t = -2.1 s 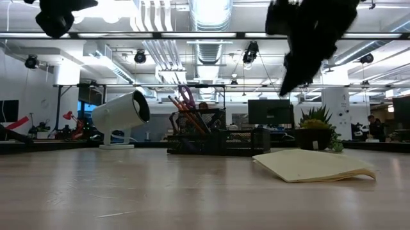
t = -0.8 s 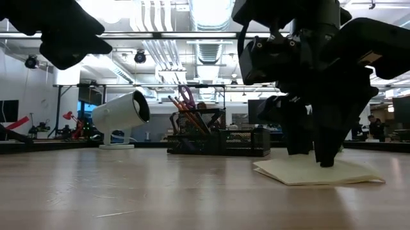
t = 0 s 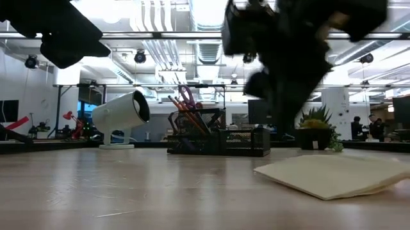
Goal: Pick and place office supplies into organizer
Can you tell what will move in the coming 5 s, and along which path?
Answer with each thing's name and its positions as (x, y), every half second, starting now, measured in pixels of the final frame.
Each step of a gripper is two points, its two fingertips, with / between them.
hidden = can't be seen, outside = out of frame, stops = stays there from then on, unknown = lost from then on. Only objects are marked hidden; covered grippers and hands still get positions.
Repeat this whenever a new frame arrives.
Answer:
yellow sticky note pad: (334, 174) (334, 174) (334, 174) (318, 173) (302, 171) (287, 172) (283, 168) (286, 172) (293, 175) stops
robot's left gripper: (109, 34)/(103, 16) (122, 29)/(112, 5) (226, 53)/(225, 33) (252, 91)/(254, 72) (286, 110)/(291, 91) (286, 132)/(289, 115) (269, 84)/(270, 63) (243, 121)/(244, 109) (246, 121)/(248, 110) (251, 120)/(251, 108) (259, 134)/(259, 121)
robot's right gripper: (286, 134)/(286, 134) (394, 67)/(393, 67) outside/(378, 150) (393, 190)/(343, 163) (343, 184)/(310, 157) (297, 168)/(277, 144) (309, 149)/(292, 137) (299, 166)/(296, 163) (274, 111)/(270, 117) (353, 124)/(321, 123) (340, 153)/(312, 141)

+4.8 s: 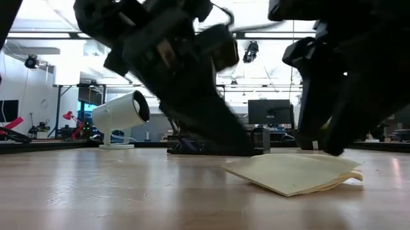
yellow sticky note pad: (293, 173) (293, 173) (276, 163) (258, 128) (240, 103) (236, 111) (242, 133) (244, 145) stops
robot's left gripper: (256, 112)/(255, 97) (266, 135)/(264, 119) (272, 115)/(267, 93) (270, 101)/(270, 100) (237, 59)/(237, 59) (235, 112)/(235, 112) (238, 123)/(238, 124) (239, 112)/(239, 120) (211, 55)/(213, 45) outside outside
robot's right gripper: (333, 150)/(308, 139) (373, 165)/(329, 148) (337, 181)/(307, 159) (299, 122)/(289, 109) (316, 57)/(324, 53) (317, 58)/(329, 56) (313, 62)/(326, 60) (315, 64)/(327, 62) (300, 60)/(312, 62) (258, 16)/(267, 26) outside

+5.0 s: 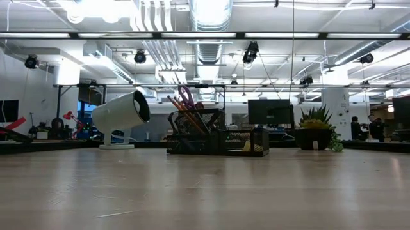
robot's left gripper: outside outside outside outside outside outside (89, 14)/outside (94, 27)/(81, 9) (95, 30)/(83, 13) (102, 37)/(95, 22) (106, 48)/(104, 35)
robot's right gripper: outside outside outside/(207, 9) outside/(235, 8) outside/(280, 15) (325, 4)/(316, 22) (326, 10)/(317, 25) (325, 15)/(317, 30) (323, 18)/(315, 32) (324, 18)/(316, 32) (320, 40)/(313, 53)

